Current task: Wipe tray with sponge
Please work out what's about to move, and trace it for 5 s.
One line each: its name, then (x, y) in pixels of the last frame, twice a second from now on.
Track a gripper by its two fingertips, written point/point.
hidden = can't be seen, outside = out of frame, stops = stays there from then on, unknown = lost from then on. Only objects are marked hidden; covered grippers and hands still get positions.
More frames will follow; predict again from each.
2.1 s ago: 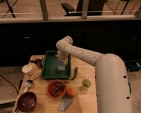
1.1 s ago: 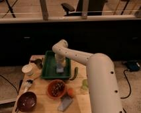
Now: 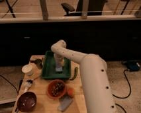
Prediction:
gray-blue sponge: (59, 67) (60, 68) (60, 68) (60, 69) (58, 69) (55, 69) (58, 71) (61, 70) (58, 69) (56, 69) (57, 72)
robot's right gripper: (58, 64)/(57, 64) (55, 67)/(54, 67) (58, 69)/(57, 68) (60, 66)/(59, 65) (56, 65)/(55, 65) (54, 67)/(53, 67) (58, 69)/(57, 69) (61, 66)/(60, 65) (57, 65)/(56, 64) (53, 68)/(52, 68) (56, 71)/(55, 71)

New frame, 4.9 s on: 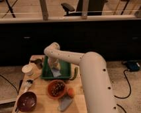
gray-blue sponge: (56, 72) (61, 72) (62, 68) (58, 68) (57, 69) stops
robot's right gripper: (55, 71)/(54, 71) (60, 69)/(59, 69) (61, 66)/(60, 65) (57, 66)/(56, 66) (55, 67)/(55, 67) stops

